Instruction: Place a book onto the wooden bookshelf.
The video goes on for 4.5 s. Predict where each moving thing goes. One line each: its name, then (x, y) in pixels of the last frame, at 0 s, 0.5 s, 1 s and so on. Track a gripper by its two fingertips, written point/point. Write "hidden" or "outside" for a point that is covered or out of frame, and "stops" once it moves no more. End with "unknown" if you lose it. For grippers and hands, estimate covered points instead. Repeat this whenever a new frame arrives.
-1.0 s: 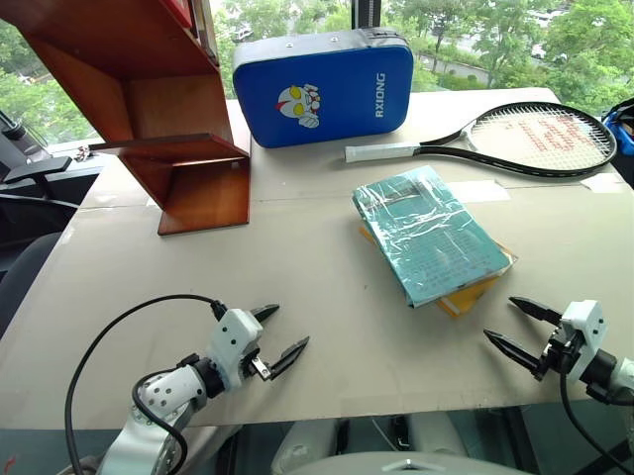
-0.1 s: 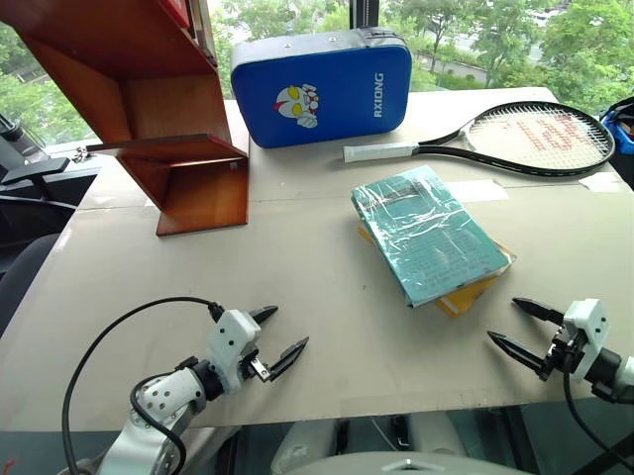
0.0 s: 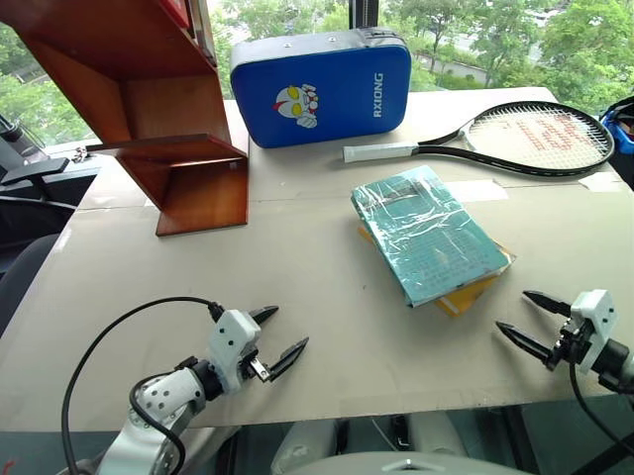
teal plastic-wrapped book: (429, 236) (429, 236) (420, 236) (394, 248) (396, 248) (403, 242) (396, 188) (348, 70) (205, 80) (163, 115)
left gripper: (278, 307)/(309, 337) (283, 249)/(303, 292) (268, 243)/(287, 287) (296, 257)/(318, 290) (353, 265)/(358, 256) (380, 263)/(386, 254) (367, 215)/(370, 204) (299, 92)/(293, 85) (148, 72)/(153, 91) (121, 103)/(124, 120)
right gripper: (523, 292)/(495, 322) (536, 175)/(501, 194) (453, 199)/(452, 204) (459, 215)/(455, 220) (490, 218)/(473, 254) (502, 245)/(486, 289) (516, 241)/(501, 288) (508, 174)/(497, 217) (501, 123)/(491, 159) (499, 122)/(481, 155)

